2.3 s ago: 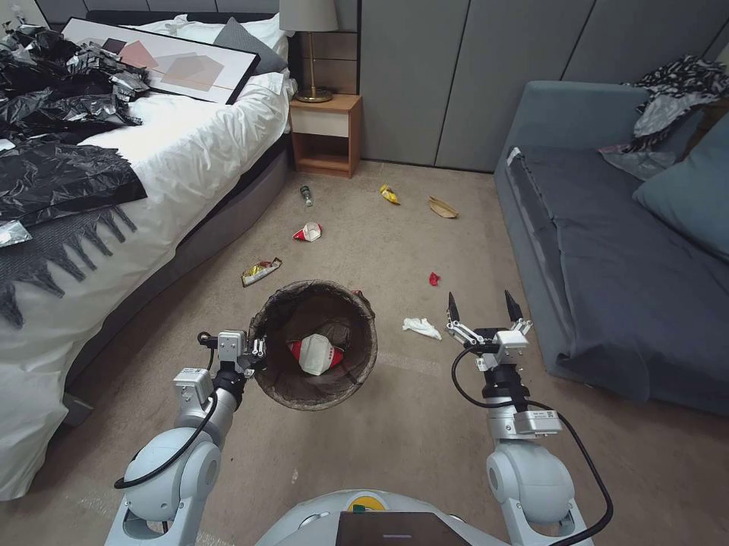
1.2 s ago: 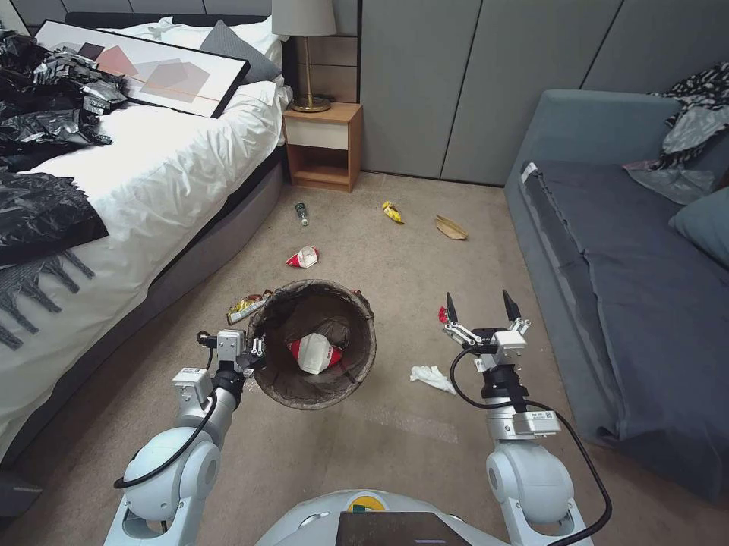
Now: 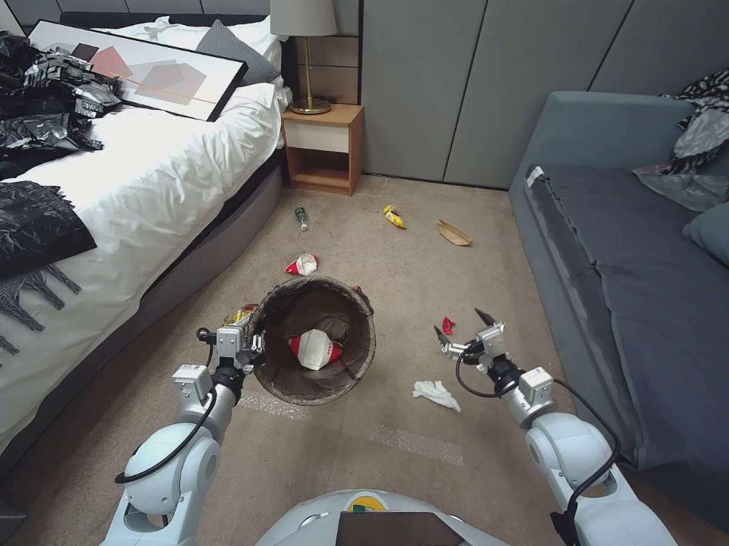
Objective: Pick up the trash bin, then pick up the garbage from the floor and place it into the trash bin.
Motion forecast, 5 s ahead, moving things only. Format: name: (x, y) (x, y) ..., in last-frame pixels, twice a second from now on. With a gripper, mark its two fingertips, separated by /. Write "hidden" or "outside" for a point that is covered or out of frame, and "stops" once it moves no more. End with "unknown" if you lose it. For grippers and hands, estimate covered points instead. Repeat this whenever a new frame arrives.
robot's right gripper: (475, 310)/(436, 326) (461, 345)/(432, 367) (462, 365)/(435, 386) (458, 374)/(433, 396) (451, 370)/(427, 391) (442, 374)/(417, 393) (443, 380)/(418, 399) (438, 384)/(420, 398) (432, 390)/(423, 397) (433, 393)/(432, 394) (434, 391)/(434, 391)

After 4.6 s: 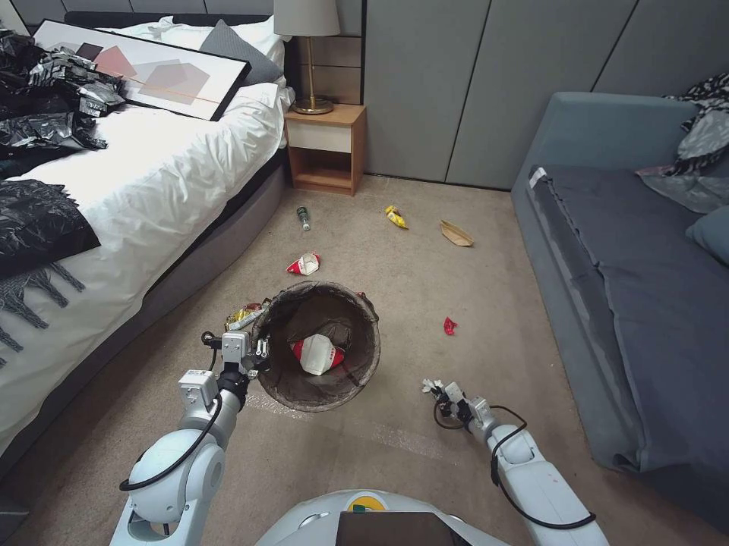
dark round trash bin: (317, 347) (317, 346) (317, 347) (327, 352) (339, 362) (345, 365) (347, 364) (345, 363) (343, 362) (338, 358) (331, 354)
crumpled white tissue: (436, 391) (439, 390) (440, 359) (416, 313) (371, 288) (330, 321) (331, 339) (337, 378) (345, 384) (346, 378) (342, 373)
robot's left gripper: (272, 322)/(272, 322) (272, 322)/(272, 322) (272, 323)/(273, 323) (279, 326)/(279, 326) (297, 336)/(297, 336) (302, 340)/(302, 340) (303, 338)/(304, 338) (303, 337)/(303, 337) (301, 336)/(301, 336) (294, 332)/(294, 332) (287, 328)/(287, 328)
robot's right gripper: (433, 394)/(433, 394) (435, 390)/(435, 390) (436, 356)/(436, 356) (428, 307)/(428, 307) (369, 281)/(368, 282) (325, 317)/(325, 318) (325, 336)/(325, 336) (334, 330)/(320, 346) (349, 319)/(315, 358) (448, 270)/(397, 287) (507, 296)/(452, 298)

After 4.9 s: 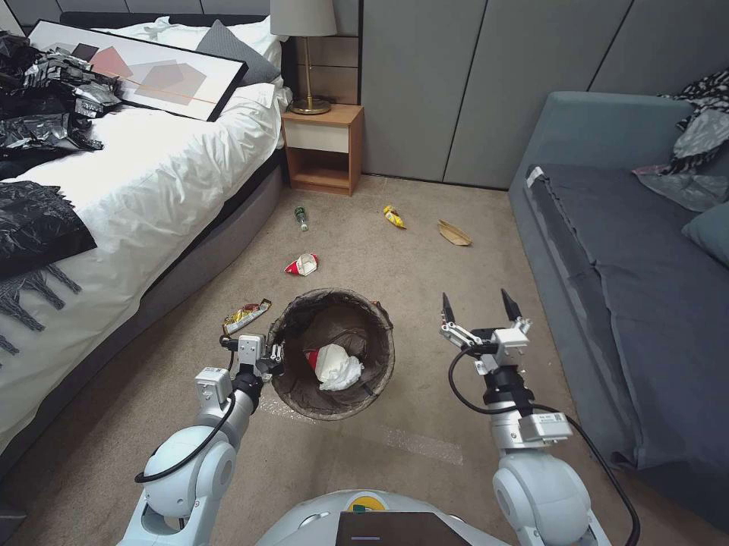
small red wrapper: (448, 325) (448, 325) (448, 325) (450, 337) (458, 366) (467, 398) (476, 430) stops
robot's right gripper: (501, 292)/(446, 296) (522, 315)/(467, 314) (523, 315)/(470, 313) (523, 314)/(471, 312) (521, 313)/(470, 311) (525, 310)/(470, 309) (525, 308)/(469, 309) (518, 330)/(464, 330) (505, 383)/(457, 375) (489, 411)/(447, 404) (495, 424)/(454, 417)

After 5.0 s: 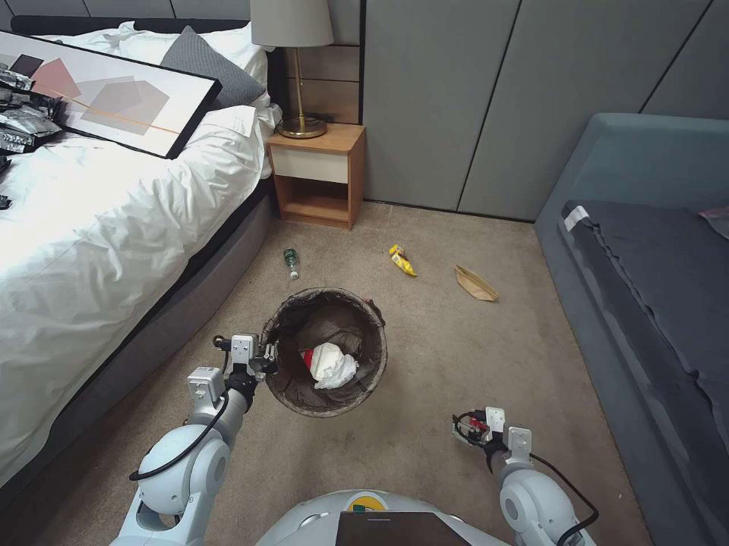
small red wrapper: (476, 430) (476, 430) (476, 430) (476, 430) (476, 430) (476, 430) (476, 430) (479, 431) (481, 431) (485, 428) (460, 401)
robot's right gripper: (495, 424)/(454, 417) (497, 424)/(456, 417) (501, 422)/(460, 415) (503, 431)/(463, 422) (503, 434)/(465, 425) (501, 436)/(466, 428) (493, 435)/(471, 430) (486, 434)/(476, 432) (487, 436)/(487, 436) (489, 432)/(489, 432) (487, 379)/(487, 379)

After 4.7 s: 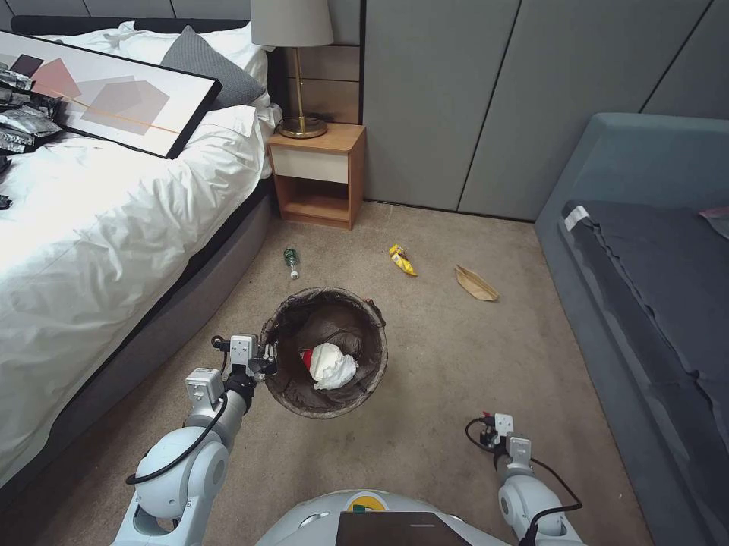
dark round trash bin: (323, 353) (333, 358) (343, 364) (351, 367) (352, 367) (351, 367) (351, 367) (349, 367) (341, 361) stops
crumpled white tissue: (337, 372) (345, 378) (354, 384) (360, 388) (360, 388) (360, 388) (360, 388) (359, 388) (353, 382) stops
small red wrapper: (487, 425) (441, 385) (395, 345) (359, 329) (351, 347) (335, 391) (335, 391) (333, 391) (327, 387) stops
robot's left gripper: (281, 329)/(281, 329) (284, 332)/(284, 332) (297, 336)/(297, 336) (308, 340)/(308, 340) (308, 340)/(309, 340) (308, 340)/(308, 340) (308, 340)/(308, 340) (304, 340)/(304, 340) (297, 336)/(297, 336) stops
robot's right gripper: (490, 419)/(490, 419) (480, 342)/(480, 342) (413, 288)/(413, 288) (355, 323)/(355, 323) (348, 339)/(347, 340) (361, 330)/(338, 350) (374, 324)/(334, 358) (467, 288)/(413, 300) (540, 315)/(478, 313) (544, 336)/(482, 331) (543, 333)/(482, 328)

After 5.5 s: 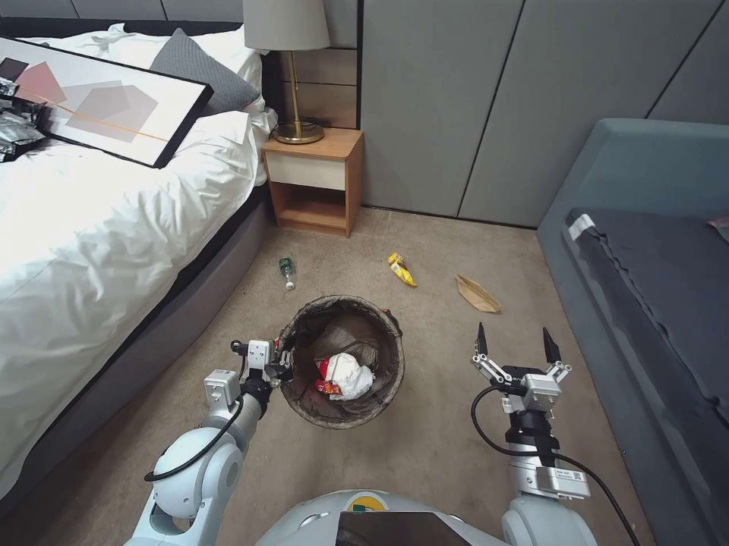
robot's right gripper: (543, 331)/(482, 326) (543, 330)/(483, 325) (542, 329)/(482, 324) (539, 325)/(479, 322) (556, 308)/(492, 309) (555, 309)/(501, 320) (549, 354)/(508, 369) (559, 394)/(523, 411) (558, 403)/(524, 418) (550, 401)/(516, 414) (544, 420)/(516, 430)

